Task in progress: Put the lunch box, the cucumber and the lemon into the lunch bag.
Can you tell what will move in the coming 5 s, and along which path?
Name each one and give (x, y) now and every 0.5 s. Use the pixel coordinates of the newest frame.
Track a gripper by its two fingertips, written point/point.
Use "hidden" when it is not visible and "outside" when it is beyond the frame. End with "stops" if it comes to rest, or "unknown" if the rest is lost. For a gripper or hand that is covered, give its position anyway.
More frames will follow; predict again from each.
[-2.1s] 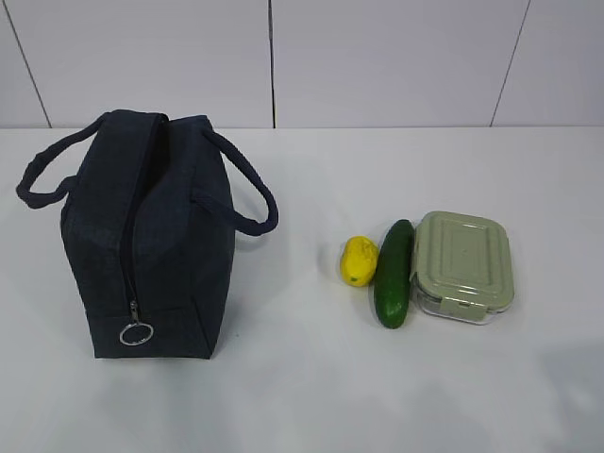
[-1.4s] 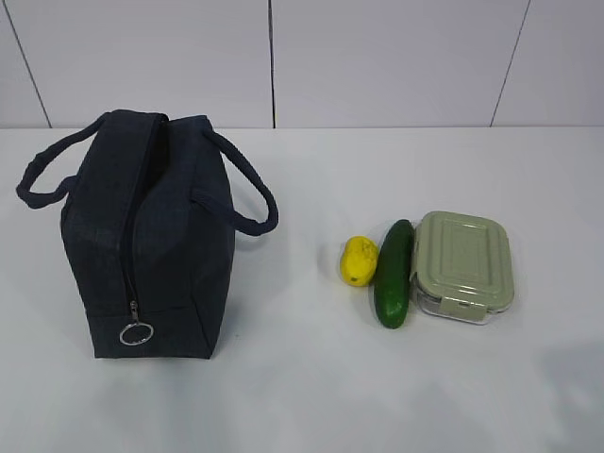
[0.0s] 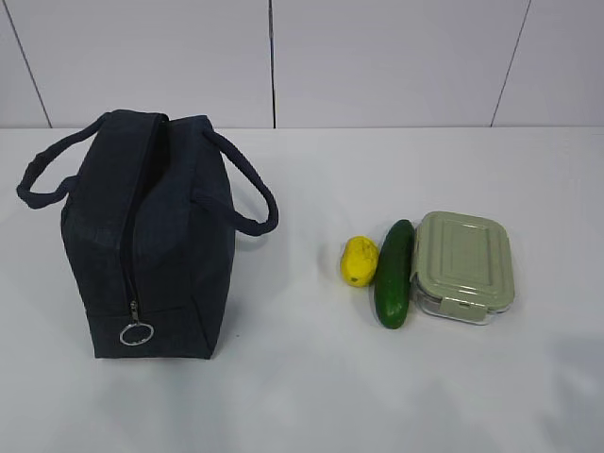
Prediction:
robot's right gripper: outside outside outside (537, 289)/(591, 298) (474, 251)/(513, 269) (548, 239)/(573, 268) (545, 241)/(564, 273) (547, 236)/(566, 267) (545, 227)/(563, 258) (535, 246)/(555, 282) (529, 242)/(548, 276)

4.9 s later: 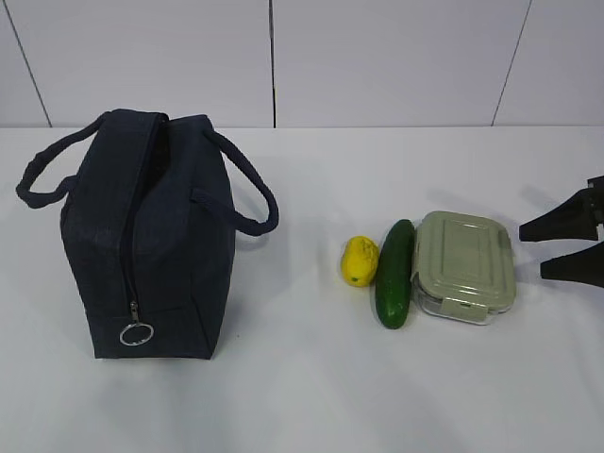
green-lidded lunch box: (462, 267) (462, 267) (462, 267) (462, 267) (462, 267) (458, 266) (454, 265) stops
green cucumber: (394, 274) (394, 274) (394, 274) (394, 274) (393, 274) (389, 272) (386, 271) stops
robot's right gripper: (532, 238)/(551, 272) (522, 243)/(539, 276) (510, 247)/(526, 279) (494, 257)/(509, 290) (493, 253)/(507, 285) (478, 252)/(492, 283) (478, 251)/(492, 281) (479, 255)/(491, 279) stops

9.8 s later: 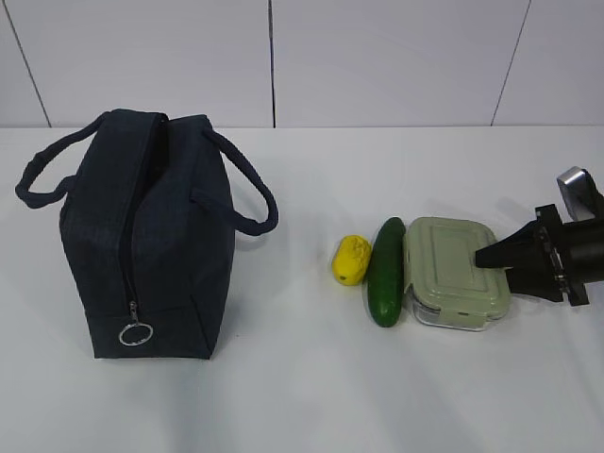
navy lunch bag: (148, 236) (148, 236) (148, 236) (148, 236) (148, 236) (148, 236) (148, 236) (184, 217) (217, 208) (207, 194) (218, 185)
green-lidded lunch box: (458, 274) (464, 266) (471, 251) (482, 216) (471, 187) (410, 175) (376, 158) (339, 138) (305, 126) (300, 145) (287, 150)
robot's left gripper: outside outside outside outside outside (30, 155)/(63, 145) (82, 181)/(106, 172) (151, 146)/(151, 146) (200, 152)/(200, 152) (209, 127)/(209, 127) (224, 110)/(224, 110)
robot's right gripper: (486, 264)/(497, 283) (487, 264)/(498, 284) (501, 241)/(513, 260) (515, 201)/(529, 221) (505, 174)/(518, 197) (439, 160)/(450, 184) (410, 145)/(419, 171) (379, 127)/(388, 156) (331, 87)/(340, 119) (337, 133)/(351, 156) (330, 142)/(345, 165)

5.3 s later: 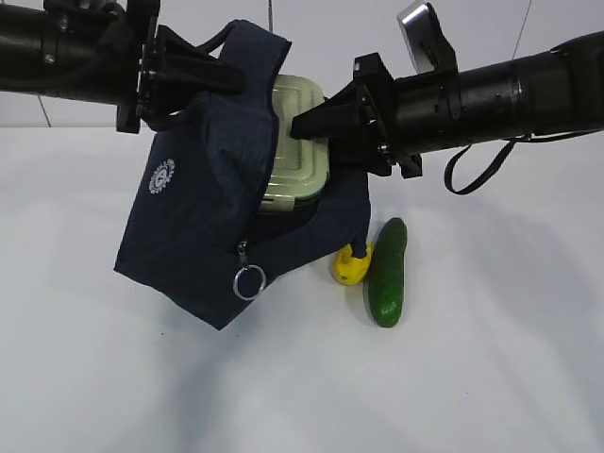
navy lunch bag: (237, 184) (233, 200) (213, 201) (215, 206) (217, 209) (217, 209) (217, 209) (217, 209) (218, 210) (219, 211) (223, 215)
green-lidded lunch box: (272, 144) (250, 176) (229, 192) (228, 190) (228, 191) (228, 191) (228, 191) (228, 191) (228, 191) (229, 202) (230, 233)
robot's left gripper: (243, 87)/(243, 87) (251, 120)/(251, 120) (250, 121)/(250, 121) (247, 129)/(247, 129) (244, 137)/(244, 137) stops
robot's right gripper: (303, 127)/(319, 150) (283, 165)/(300, 186) (252, 187)/(269, 205) (251, 180)/(268, 200) (251, 179)/(267, 199) (251, 179)/(268, 199) (251, 178)/(268, 199) (251, 178)/(268, 199) (251, 179)/(269, 200) (247, 169)/(266, 195) (237, 166)/(255, 194)

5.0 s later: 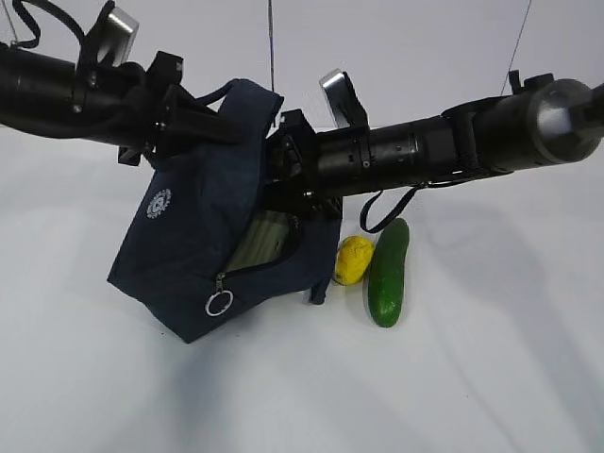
navy lunch bag: (223, 215) (204, 217) (191, 221) (167, 222) (150, 222) stops
green-lidded lunch box: (230, 233) (206, 238) hidden hidden hidden hidden hidden hidden hidden hidden hidden
robot's left gripper: (240, 138)/(240, 138) (194, 149)/(194, 149) (153, 164)/(153, 164) (116, 185)/(116, 185) (97, 185)/(97, 185) (99, 187)/(99, 187) (98, 187)/(99, 187) stops
robot's right gripper: (237, 166)/(255, 194) (236, 168)/(254, 194) (255, 154)/(281, 170) (342, 188)/(377, 193) (397, 207)/(441, 209) (403, 239)/(451, 244) (384, 255)/(428, 263) (377, 265)/(421, 273) (374, 265)/(416, 274) (379, 272)/(421, 280) (385, 278)/(416, 283)

